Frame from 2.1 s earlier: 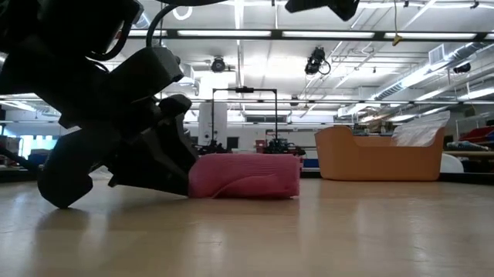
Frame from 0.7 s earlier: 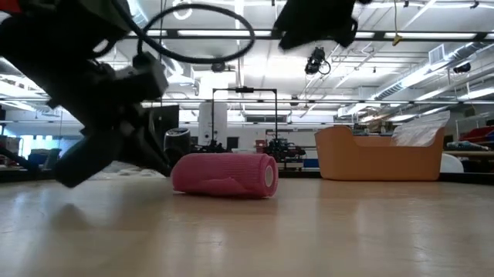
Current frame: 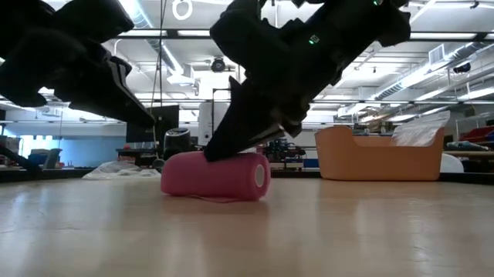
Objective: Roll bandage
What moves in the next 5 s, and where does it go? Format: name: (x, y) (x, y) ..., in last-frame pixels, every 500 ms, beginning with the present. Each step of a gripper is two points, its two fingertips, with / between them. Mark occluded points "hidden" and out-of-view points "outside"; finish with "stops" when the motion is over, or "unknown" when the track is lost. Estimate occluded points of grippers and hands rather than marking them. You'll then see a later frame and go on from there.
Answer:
clear zip bag: (122, 171) (122, 171) (122, 171) (122, 171) (122, 171) (122, 171) (126, 171) (137, 171) (148, 171) (152, 171) (164, 171)
robot's left gripper: (153, 123)/(152, 123) (178, 111)/(178, 111) (186, 154)/(186, 154) (180, 157)/(180, 157) (174, 80)/(174, 80) (117, 123)/(118, 124) (131, 155)/(133, 157) (130, 181)/(132, 182) (152, 146)/(152, 147) (122, 167)/(122, 167) (130, 180)/(130, 180)
robot's right gripper: (209, 160)/(210, 160) (205, 166)/(206, 166) (209, 170)/(210, 171) (215, 100)/(217, 103) (224, 76)/(227, 81) (257, 82)/(257, 86) (279, 112)/(274, 113) (288, 130)/(282, 130) (296, 134)/(290, 134) (297, 136)/(292, 136) (327, 159)/(325, 159)

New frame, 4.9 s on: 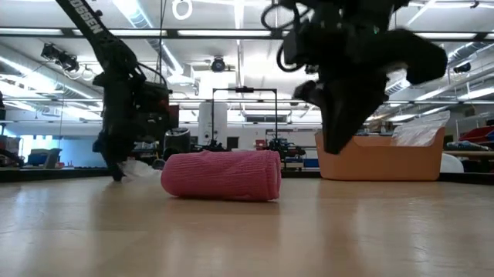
clear zip bag: (154, 171) (202, 172) (241, 173) (241, 173) (241, 173) (241, 173) (241, 173) (241, 173) (239, 152) (254, 82) (274, 34)
robot's left gripper: (117, 181)/(117, 181) (204, 134)/(204, 134) (205, 136)/(205, 135) (204, 134)/(204, 134) (215, 122)/(215, 122) (204, 126)/(204, 122) (199, 138)/(200, 128) (200, 138)/(200, 128) (211, 101)/(209, 91) (210, 63)/(206, 53) (214, 33)/(209, 27)
robot's right gripper: (332, 153)/(328, 153) (316, 142)/(316, 142) (284, 156)/(293, 160) (269, 182)/(280, 186) (276, 175)/(276, 175) (279, 96)/(279, 96) (275, 147)/(287, 157) (260, 171)/(273, 182) (260, 148)/(260, 148) (283, 32)/(283, 32) outside

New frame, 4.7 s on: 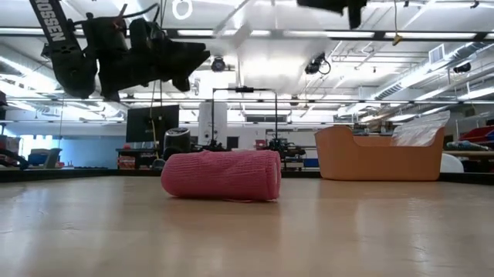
clear zip bag: (265, 45) (280, 27) (292, 12) (295, 10) (297, 10) (294, 32) (284, 71) (275, 79) (271, 99) (269, 103) (269, 107)
robot's left gripper: (210, 54)/(206, 47) (223, 40)/(219, 35) (231, 22)/(230, 18) (249, 11)/(250, 6) (249, 17)/(250, 16) (249, 40)/(249, 40) (230, 62)/(230, 62) (228, 70)/(228, 70) (223, 83)/(223, 83) (222, 85)/(222, 85) (220, 90)/(220, 90)
robot's right gripper: (298, 1)/(298, 1) outside outside outside outside outside (333, 15)/(335, 25) (320, 3)/(320, 14) (279, 25)/(279, 25) (263, 55)/(263, 55) (262, 46)/(262, 47)

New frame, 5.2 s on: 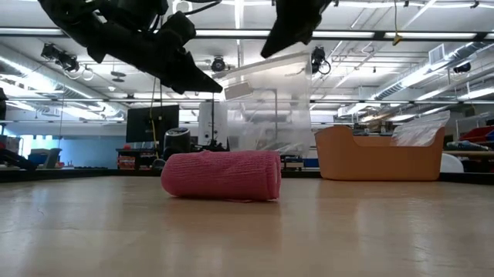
clear zip bag: (269, 109) (268, 111) (267, 111) (267, 112) (253, 122) (246, 122) (246, 116) (268, 104) (271, 98) (268, 101) (267, 100)
robot's left gripper: (220, 90)/(220, 90) (220, 91)/(220, 91) (219, 92)/(219, 92) (219, 92)/(219, 92) (220, 91)/(220, 91) (222, 86)/(222, 86) (224, 80)/(224, 80) (223, 82)/(223, 82) (223, 82)/(223, 82) (220, 86)/(220, 86) (221, 82)/(221, 82)
robot's right gripper: (264, 55)/(264, 55) (264, 54)/(265, 57) (266, 57)/(267, 60) (269, 65)/(270, 67) (263, 83)/(263, 86) (250, 89)/(252, 93) (254, 87)/(254, 88) (272, 49)/(271, 60) (309, 39)/(309, 48) (310, 48)/(313, 58) (306, 44)/(310, 52)

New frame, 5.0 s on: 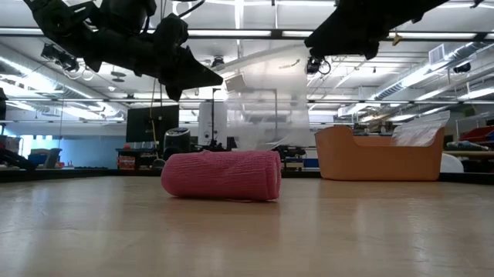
clear zip bag: (267, 100) (267, 98) (250, 100) (272, 89) (286, 84) (275, 102) (286, 112) (295, 108) (304, 105) (300, 115) (290, 127)
robot's left gripper: (221, 82)/(221, 82) (222, 79)/(222, 79) (222, 73)/(222, 73) (249, 66)/(249, 66) (275, 63)/(275, 63) (265, 71)/(265, 71) (262, 82)/(262, 82) (263, 81)/(263, 81) (260, 88)/(260, 88) (259, 91)/(259, 91) (249, 100)/(249, 100)
robot's right gripper: (306, 44)/(310, 52) (296, 51)/(297, 52) (276, 59)/(276, 59) (270, 52)/(270, 52) (272, 57)/(272, 57) (300, 70)/(300, 70) (311, 75)/(311, 75) (304, 81)/(304, 81) (322, 58)/(322, 67) (335, 33)/(333, 51) (326, 35)/(323, 60)

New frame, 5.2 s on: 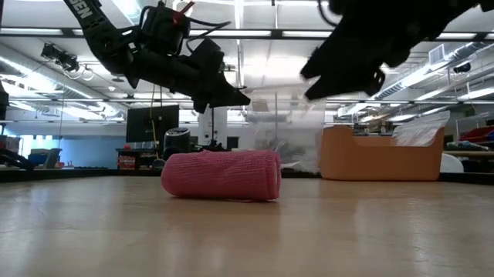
pink bandage roll: (221, 175) (221, 175) (221, 174) (236, 138) (287, 59) (317, 63) (321, 78) (319, 73) (316, 68) (314, 64) (312, 62)
robot's right gripper: (303, 75)/(306, 96) (245, 145)/(263, 152) (234, 179)/(250, 181) (237, 162)/(243, 163) (318, 26)/(321, 36) (325, 65)/(329, 68) (330, 62)/(333, 65) (325, 65)/(328, 69) (329, 60)/(329, 64) (327, 59)/(322, 63) (329, 67)/(325, 71)

